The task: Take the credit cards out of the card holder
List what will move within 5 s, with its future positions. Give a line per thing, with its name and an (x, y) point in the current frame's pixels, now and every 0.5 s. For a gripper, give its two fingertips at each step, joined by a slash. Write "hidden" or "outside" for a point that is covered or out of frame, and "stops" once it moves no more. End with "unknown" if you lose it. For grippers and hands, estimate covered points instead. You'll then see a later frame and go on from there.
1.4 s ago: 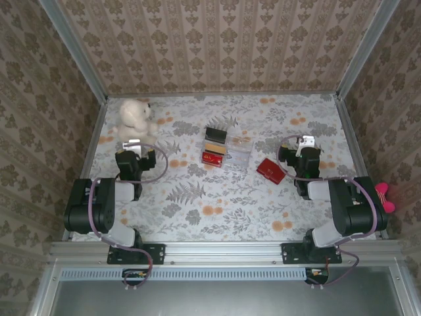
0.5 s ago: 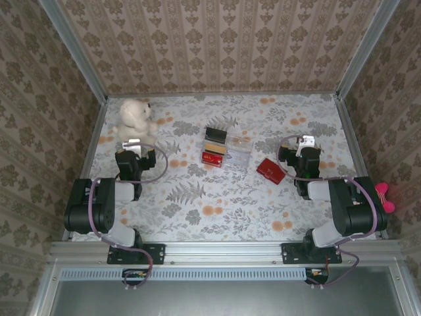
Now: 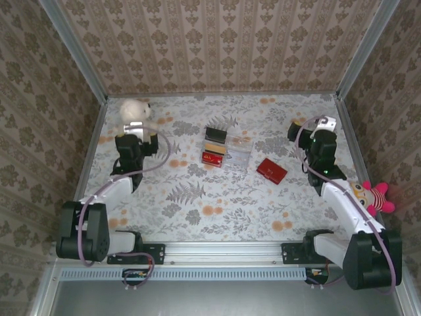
clear acrylic card stand with cards: (227, 149) (227, 149) (227, 149) (225, 148) (219, 145) (216, 144) stops
robot's left gripper: (126, 136)/(150, 135) (165, 129)/(187, 128) (185, 144)/(202, 138) (192, 147)/(208, 141) (196, 144)/(211, 138) (188, 140)/(202, 133) (153, 142)/(171, 133) (157, 150)/(176, 142) (165, 154)/(183, 147) (168, 152)/(186, 146) (170, 153)/(189, 146)
robot's right gripper: (297, 124)/(321, 131) (277, 141)/(295, 152) (250, 154)/(266, 165) (240, 148)/(255, 157) (231, 140)/(244, 148) (227, 137)/(242, 146) (264, 145)/(283, 155) (267, 169)/(285, 177) (257, 172)/(275, 178) (258, 164)/(274, 168) (256, 165)/(273, 169)

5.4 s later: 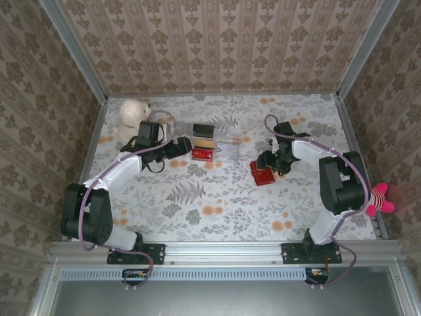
red card holder wallet: (262, 172) (255, 175) (248, 178) (247, 178) (247, 178) (245, 178) (234, 183) (221, 189) (208, 196) stops
robot's left gripper: (171, 153)/(189, 147) (180, 154)/(198, 148) (205, 162)/(222, 156) (216, 172)/(230, 165) (230, 178)/(241, 174) (236, 178)/(243, 174) (233, 178)/(236, 177) (200, 179)/(203, 180) (207, 185)/(221, 191) (191, 182)/(208, 178) (190, 193)/(202, 189)
robot's right gripper: (260, 168)/(273, 171) (259, 172)/(267, 173) (253, 176)/(256, 177) (247, 170)/(252, 172) (250, 178)/(257, 181) (247, 179)/(252, 181) (247, 173)/(258, 177) (251, 162)/(267, 168) (256, 163)/(273, 169) (238, 176)/(253, 180) (215, 192)/(226, 193)

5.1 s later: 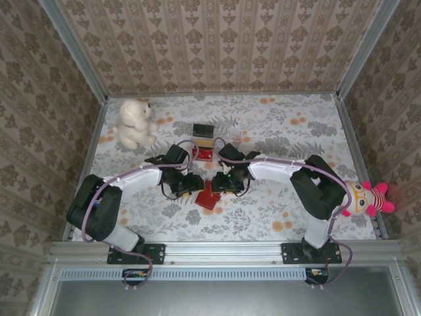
red card holder wallet: (209, 196) (206, 193) (207, 191) (209, 190) (210, 188) stops
robot's left gripper: (191, 193)/(202, 189) (194, 196)/(203, 192) (195, 196)/(202, 193) (197, 196)/(203, 193) (203, 190)/(205, 189) (203, 189)/(204, 188) (202, 189)/(202, 188) (193, 192)/(203, 187) (184, 188)/(202, 180) (170, 182)/(186, 171) (179, 185)/(195, 177)
robot's right gripper: (215, 191)/(225, 192) (208, 182)/(216, 182) (211, 188)/(219, 187) (210, 193)/(217, 192) (209, 189)/(220, 189) (211, 187)/(222, 187) (224, 186)/(232, 185) (219, 186)/(225, 186) (220, 182)/(221, 182) (211, 176)/(212, 176) (219, 176)/(220, 176)

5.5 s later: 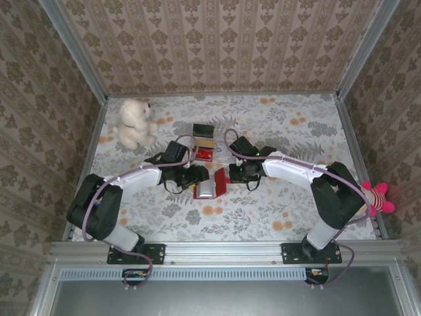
robot's left gripper: (197, 183)/(207, 179) (199, 184)/(211, 179) (198, 184)/(212, 179) (204, 182)/(217, 178) (221, 185)/(232, 182) (224, 186)/(232, 184) (225, 184)/(227, 184) (214, 179)/(216, 178) (210, 180)/(212, 180) (213, 185)/(215, 184) (208, 185)/(210, 184)
robot's right gripper: (234, 179)/(235, 179) (235, 181)/(236, 181) (235, 182)/(236, 182) (235, 182)/(235, 182) (239, 180)/(244, 181) (243, 174)/(248, 175) (230, 175)/(232, 176) (223, 178)/(224, 178) (222, 176)/(224, 176) (220, 175)/(222, 175) (213, 169)/(214, 169)

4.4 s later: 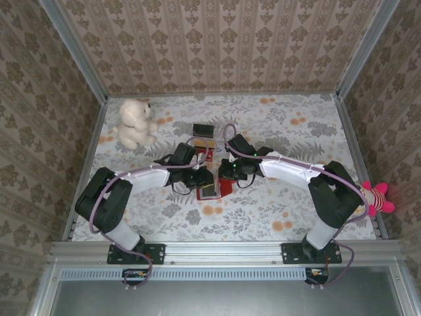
red card holder wallet: (214, 185) (214, 185) (212, 185) (212, 185) (212, 185) (213, 185) (218, 185) (223, 185) stops
black credit card: (209, 186) (209, 186) (208, 186) (208, 186) (208, 186) (208, 186) (211, 186) (214, 186) stops
robot's left gripper: (212, 183)/(214, 183) (214, 185)/(215, 184) (192, 186)/(194, 185) (188, 187)/(191, 185) (191, 187)/(193, 185) (189, 187)/(192, 185) (195, 185)/(197, 183) (206, 186)/(207, 185) (212, 185)/(213, 185) stops
robot's right gripper: (220, 176)/(222, 176) (217, 171)/(217, 171) (202, 173)/(203, 173) (201, 182)/(206, 183) (201, 182)/(206, 182) (199, 184)/(204, 184) (209, 183)/(214, 183) (219, 183)/(223, 183) (222, 183)/(227, 182) (231, 181)/(238, 181) (240, 184)/(247, 184)

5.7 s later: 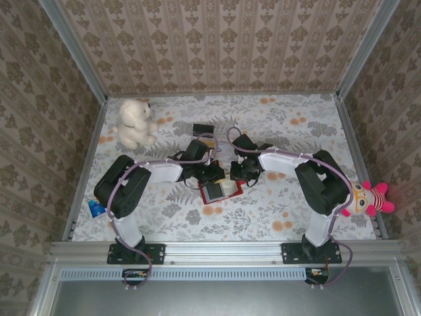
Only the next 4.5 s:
robot's left gripper: (225, 179)/(225, 179) (224, 179)/(225, 178) (224, 179)/(224, 179) (215, 171)/(217, 170) (203, 186)/(205, 184) (205, 187)/(206, 186) (204, 186)/(205, 186) (203, 184)/(204, 184) (209, 184)/(209, 184) (207, 186)/(207, 186)
robot's right gripper: (233, 178)/(237, 179) (233, 173)/(237, 174) (225, 181)/(226, 181) (225, 188)/(226, 188) (220, 184)/(223, 184) (219, 184)/(221, 184) (219, 182)/(220, 183) (221, 181)/(222, 181) stops

